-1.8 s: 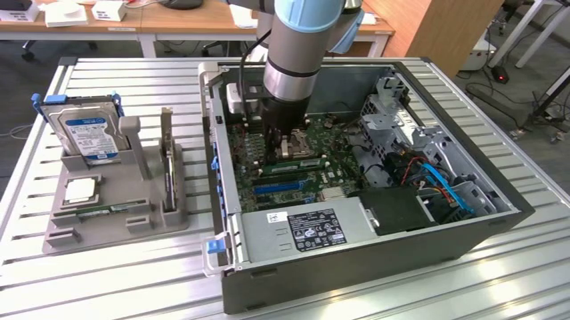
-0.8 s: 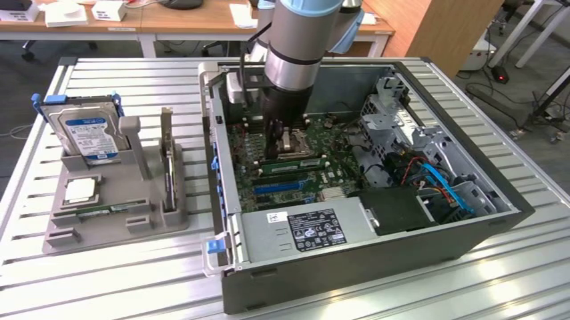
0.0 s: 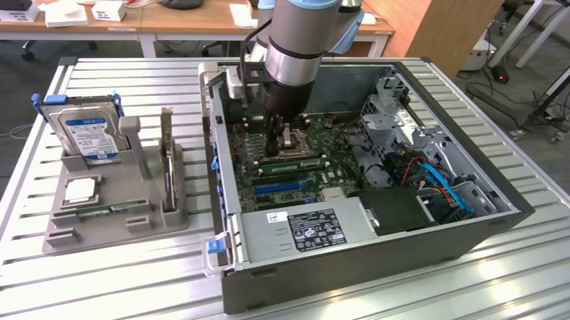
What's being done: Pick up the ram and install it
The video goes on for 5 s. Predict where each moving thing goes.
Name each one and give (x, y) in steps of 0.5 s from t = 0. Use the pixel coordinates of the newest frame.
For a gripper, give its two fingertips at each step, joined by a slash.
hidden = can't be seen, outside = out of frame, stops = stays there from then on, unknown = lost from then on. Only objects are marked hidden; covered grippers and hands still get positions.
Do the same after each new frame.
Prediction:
gripper: (268, 168)/(268, 168) (268, 168)/(268, 168) (271, 168)/(271, 168) (276, 168)/(276, 168) (280, 168)/(280, 168) (283, 168)/(283, 168) (287, 168)/(287, 168) (290, 168)/(290, 168) (293, 168)/(293, 168) (296, 168)/(296, 168) (298, 168)/(298, 168)

